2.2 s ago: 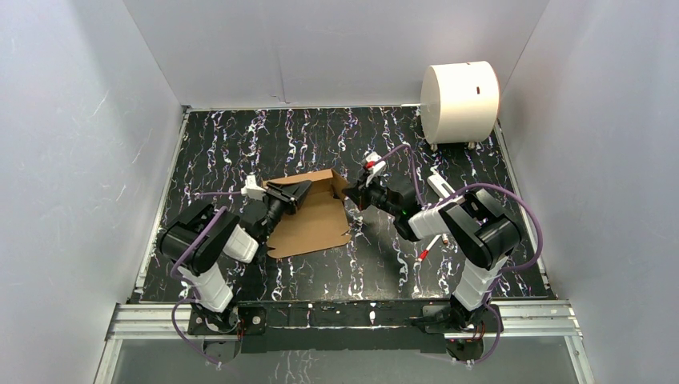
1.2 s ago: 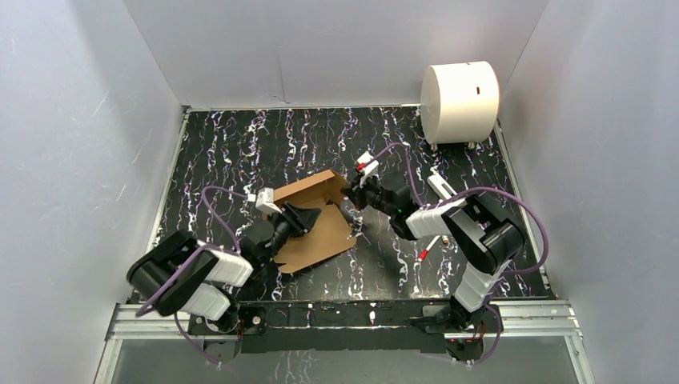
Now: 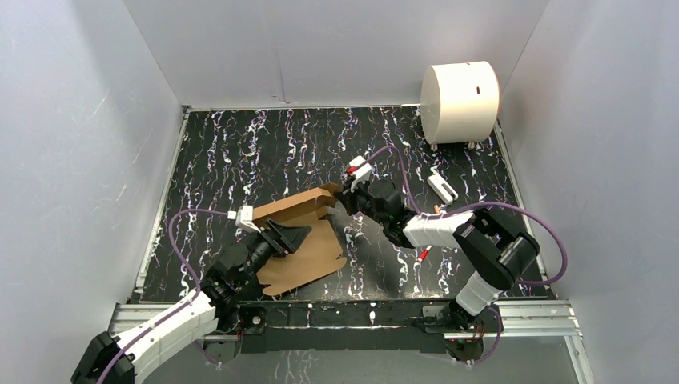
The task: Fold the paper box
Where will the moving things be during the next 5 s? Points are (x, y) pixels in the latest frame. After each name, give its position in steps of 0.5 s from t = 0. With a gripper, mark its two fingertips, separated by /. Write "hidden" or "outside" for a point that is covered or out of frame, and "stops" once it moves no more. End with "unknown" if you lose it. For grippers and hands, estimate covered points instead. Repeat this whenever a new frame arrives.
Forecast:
brown cardboard box: (300, 239) (309, 233) (320, 226) (324, 182) (320, 167) (318, 187) (314, 215) (308, 217) (304, 215) (303, 217) (301, 224)
robot's left gripper: (297, 228)/(308, 226) (305, 235)/(318, 244) (314, 239)/(325, 253) (320, 239)/(335, 248) (306, 215)/(325, 220) (306, 208)/(325, 213) (312, 209)/(330, 216) (318, 219)/(331, 224) (315, 220)/(323, 222) (323, 218)/(328, 220) (326, 220)/(330, 221)
robot's right gripper: (339, 190)/(339, 190) (348, 185)/(348, 185) (358, 182)/(358, 182) (369, 154)/(369, 154) (370, 175)/(370, 175) (366, 181)/(366, 181) (362, 187)/(362, 187) (356, 195)/(356, 195) (353, 196)/(353, 196) (350, 195)/(350, 195) (340, 201)/(340, 201)

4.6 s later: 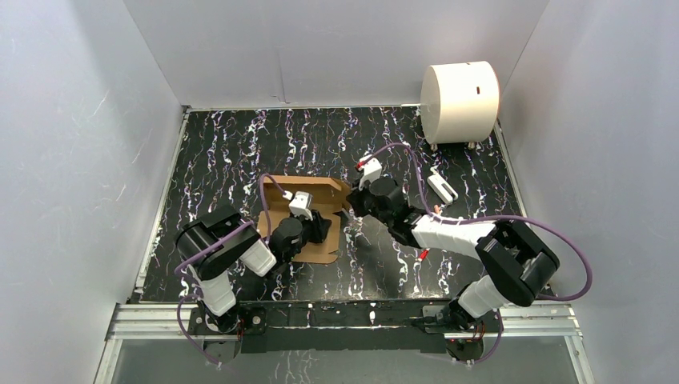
brown cardboard box: (302, 217) (300, 226) (294, 228) (290, 230) (290, 230) (289, 230) stops
robot's left gripper: (325, 219)/(330, 220) (325, 221)/(330, 221) (324, 221)/(328, 222) (318, 224)/(324, 225) (303, 209)/(314, 208) (281, 207)/(287, 199) (280, 202)/(281, 195) (281, 195)/(281, 193) stops
robot's right gripper: (348, 196)/(348, 196) (340, 201)/(340, 200) (332, 206)/(334, 205) (328, 204)/(340, 195) (348, 190)/(364, 178) (349, 199)/(362, 185) (341, 199)/(352, 185) (336, 203)/(345, 189) (332, 207)/(340, 193) (321, 217)/(327, 202) (313, 216)/(320, 201)

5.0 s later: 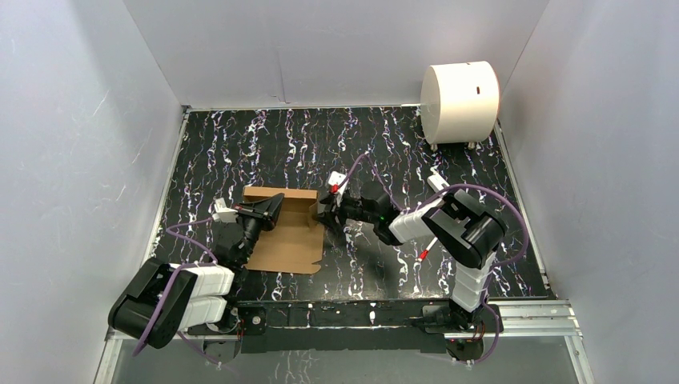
robot's right gripper: (312, 216)/(320, 200) (310, 209)/(316, 198) (311, 204)/(317, 196) (318, 196)/(322, 192) (314, 204)/(321, 195) (318, 216)/(327, 200) (337, 210)/(343, 192) (340, 204)/(346, 191) (325, 212)/(328, 201) (320, 206)/(323, 197) (318, 200)/(321, 195)

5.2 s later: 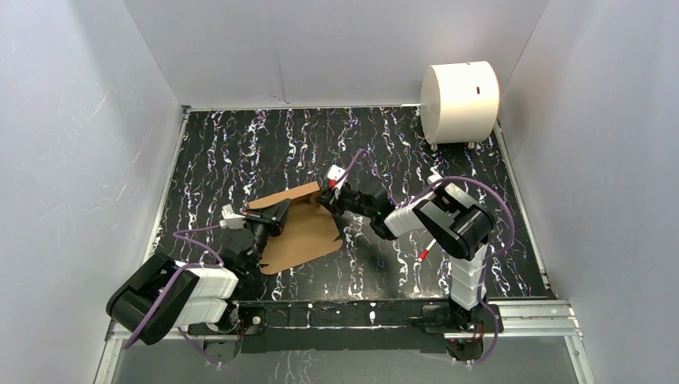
brown cardboard box: (294, 228) (296, 227) (300, 228) (313, 236) (320, 243) (321, 247) (321, 248) (321, 245) (324, 245) (328, 249) (330, 248)
robot's left gripper: (290, 200)/(290, 200) (292, 202)/(292, 202) (292, 201)/(292, 199) (281, 188)/(287, 183) (292, 197)/(309, 195) (308, 191)/(322, 187) (316, 201)/(326, 196) (316, 201)/(323, 195) (316, 202)/(323, 195) (309, 199)/(320, 193) (287, 191)/(305, 188)
robot's right gripper: (315, 199)/(319, 192) (316, 191)/(318, 188) (321, 193)/(323, 191) (327, 197)/(328, 195) (326, 203)/(327, 201) (325, 204)/(326, 202) (325, 203)/(326, 201) (325, 200)/(326, 199) (325, 200)/(327, 198) (316, 205)/(325, 197) (318, 205)/(339, 188)

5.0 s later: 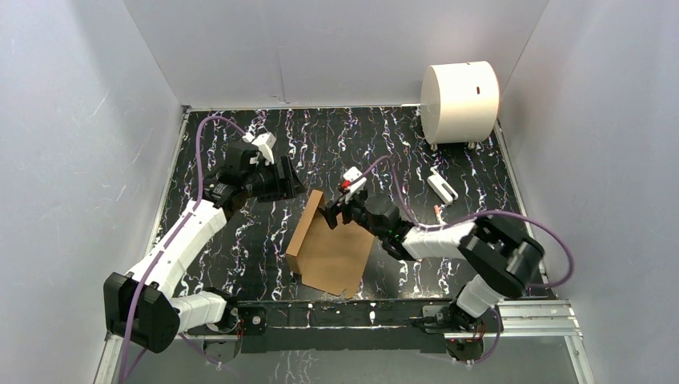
brown cardboard box: (330, 248) (330, 248) (330, 248) (331, 244) (330, 236) (328, 231) (323, 233) (317, 235) (315, 238) (330, 236) (330, 232)
robot's left gripper: (286, 192)/(305, 189) (285, 205)/(304, 203) (303, 215)/(320, 214) (307, 215)/(316, 215) (297, 220)/(303, 217) (297, 235)/(300, 230) (289, 236)/(295, 229) (278, 238)/(289, 228) (239, 197)/(260, 188) (210, 198)/(239, 188) (210, 198)/(241, 190)
robot's right gripper: (319, 205)/(340, 188) (342, 209)/(370, 200) (362, 215)/(390, 208) (362, 216)/(391, 211) (359, 199)/(389, 195) (349, 199)/(378, 192) (340, 201)/(365, 194) (336, 208)/(354, 203) (329, 212)/(338, 208) (335, 204)/(335, 204) (321, 200)/(321, 200)

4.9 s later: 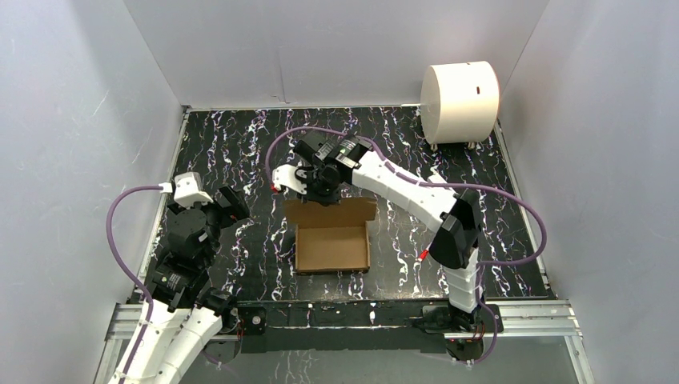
brown cardboard box: (331, 234) (327, 218) (327, 217) (327, 217) (327, 217) (328, 217) (326, 217) (320, 215) (321, 205) (317, 207) (316, 209)
robot's left gripper: (209, 198)/(240, 189) (214, 196)/(245, 189) (230, 197)/(260, 195) (255, 203)/(283, 206) (270, 203)/(292, 207) (282, 201)/(296, 206) (289, 202)/(292, 203) (279, 197)/(279, 197) (283, 187)/(285, 187) (278, 185)/(286, 183) (268, 190)/(283, 189)
robot's right gripper: (324, 204)/(324, 204) (319, 194)/(317, 183) (329, 193)/(333, 160) (371, 181)/(388, 158) (371, 190)/(380, 171) (362, 188)/(365, 176) (353, 184)/(354, 182) (344, 183)/(344, 183) (349, 174)/(349, 174) (348, 180)/(350, 179) (348, 185)/(356, 179)

